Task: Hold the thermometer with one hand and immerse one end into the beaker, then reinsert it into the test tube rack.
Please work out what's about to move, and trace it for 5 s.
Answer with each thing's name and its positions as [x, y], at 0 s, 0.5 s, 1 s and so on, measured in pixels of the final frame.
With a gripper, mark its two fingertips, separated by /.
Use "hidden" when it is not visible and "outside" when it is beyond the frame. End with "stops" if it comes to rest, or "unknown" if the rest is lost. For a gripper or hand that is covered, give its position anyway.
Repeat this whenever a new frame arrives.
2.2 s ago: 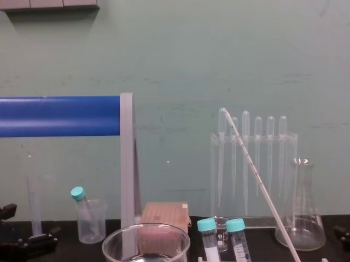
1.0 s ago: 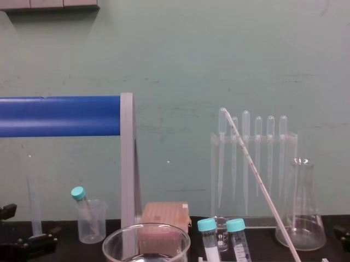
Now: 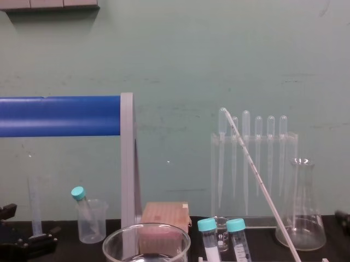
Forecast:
right black gripper: [338, 217]/[349, 198] [299, 134]/[333, 116] [254, 110]/[295, 95] [231, 129]/[269, 116] [221, 144]/[258, 133] [217, 151]/[254, 143] [218, 156]/[253, 149] [220, 157]/[251, 150] [222, 158]/[249, 151] [227, 154]/[248, 150] [234, 150]/[248, 147]

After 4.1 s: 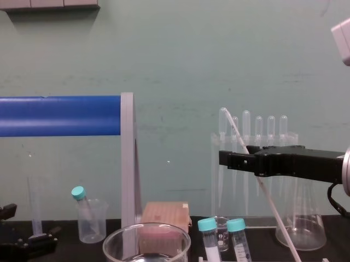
glass thermometer: [275, 213] [276, 210] [278, 207] [279, 204] [273, 145] [266, 86] [236, 65] [190, 72] [161, 91] [142, 119] [135, 146]
right black gripper: [222, 158]/[248, 152] [229, 154]/[248, 149] [235, 149]/[248, 146] [242, 145]/[247, 144] [247, 85]/[253, 84] [252, 24]/[258, 24] [226, 0]/[232, 0] [177, 0]/[184, 0] [144, 20]/[150, 20] [122, 52]/[129, 53] [111, 81]/[118, 81]

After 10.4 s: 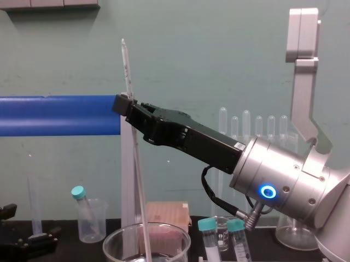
glass thermometer: [138, 166] [138, 166] [138, 166] [138, 166] [138, 142] [139, 111] [151, 88] [210, 96] [270, 104] [317, 116] [314, 141]
right black gripper: [116, 104]/[123, 103] [116, 104]/[123, 103] [116, 104]/[123, 103] [116, 104]/[123, 103] [117, 75]/[124, 74] [117, 39]/[125, 39] [130, 12]/[138, 12] [192, 22]/[199, 22] [254, 32]/[261, 32] [302, 45]/[309, 45] [297, 72]/[303, 71]

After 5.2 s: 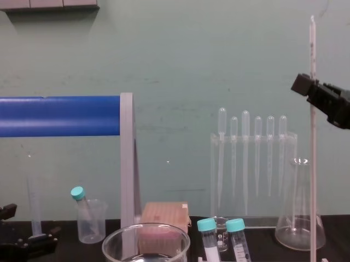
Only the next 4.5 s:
glass thermometer: [313, 151] [310, 182] [307, 194] [306, 201] [305, 206] [285, 212] [281, 213] stops
right black gripper: [295, 83]/[302, 82] [290, 112]/[297, 111] [286, 124]/[293, 123] [283, 131]/[290, 130] [281, 135]/[288, 134] [273, 138]/[289, 136] [267, 139]/[293, 136] [288, 148]/[312, 144] [347, 197]/[349, 186] [349, 214]/[349, 200]

